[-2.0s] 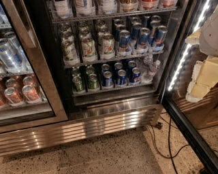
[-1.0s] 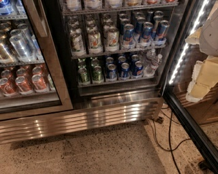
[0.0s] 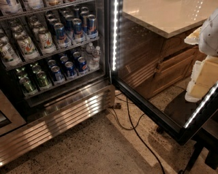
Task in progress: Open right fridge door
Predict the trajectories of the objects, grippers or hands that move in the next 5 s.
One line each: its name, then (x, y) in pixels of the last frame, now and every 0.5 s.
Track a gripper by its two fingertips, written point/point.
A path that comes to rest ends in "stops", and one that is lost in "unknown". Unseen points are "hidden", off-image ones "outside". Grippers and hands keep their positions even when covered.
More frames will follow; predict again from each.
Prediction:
steel-framed glass fridge door: (168, 62) (154, 55) (134, 51) (125, 50) stops
robot gripper: (188, 99)/(185, 41) (188, 99)/(186, 41) (188, 99)/(186, 41) (188, 100)/(188, 42) (188, 102)/(196, 47) (189, 103)/(204, 50) (186, 97)/(208, 47) (183, 89)/(213, 43) (182, 85)/(215, 41) (184, 77)/(207, 48) (190, 64)/(197, 56)

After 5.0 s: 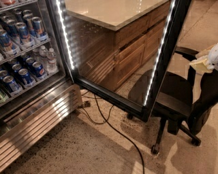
robot gripper: (190, 64)/(197, 56) (193, 56)/(192, 53) (188, 51)/(187, 49) (186, 51)/(186, 49) (183, 51)/(182, 50) (180, 51)/(179, 50) (178, 52)/(177, 50) (174, 52)/(174, 51) (169, 54)/(168, 52) (163, 56)/(162, 55) (158, 59)/(157, 57)

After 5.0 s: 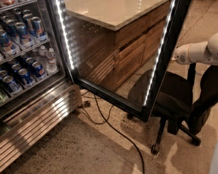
steel-framed glass fridge door: (125, 50) (125, 50) (124, 51) (123, 51) (122, 52) (121, 53) (120, 53) (118, 55) (106, 57) (91, 59) (75, 61)
robot gripper: (158, 59)/(157, 57) (156, 59)/(155, 57) (153, 59)/(153, 57) (150, 60)/(150, 58) (147, 61)/(146, 60) (144, 63)/(143, 61) (142, 64)/(142, 62) (135, 66)/(135, 64) (132, 68)/(131, 66) (130, 68)/(129, 66) (128, 69)/(127, 66)

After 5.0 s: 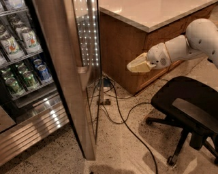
steel-framed glass fridge door: (75, 61) (90, 56) (105, 50) (106, 51) (107, 52) (108, 53) (108, 53) (107, 52) (105, 51) (138, 47) (138, 47)
robot gripper: (128, 69)/(127, 66) (129, 69)/(128, 66) (129, 69)/(128, 67) (123, 67)/(122, 64) (119, 65)/(118, 63) (116, 65)/(115, 62) (113, 64)/(113, 62) (112, 61)/(112, 59) (111, 58)/(110, 56) stops

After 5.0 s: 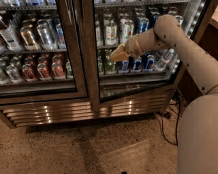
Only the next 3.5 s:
robot gripper: (110, 59)/(110, 57) (110, 58)/(109, 56) (108, 58)/(107, 56) (107, 58)/(106, 56) (107, 58)/(106, 56) (106, 59)/(105, 57) (105, 59)/(105, 57) (107, 60)/(106, 58)

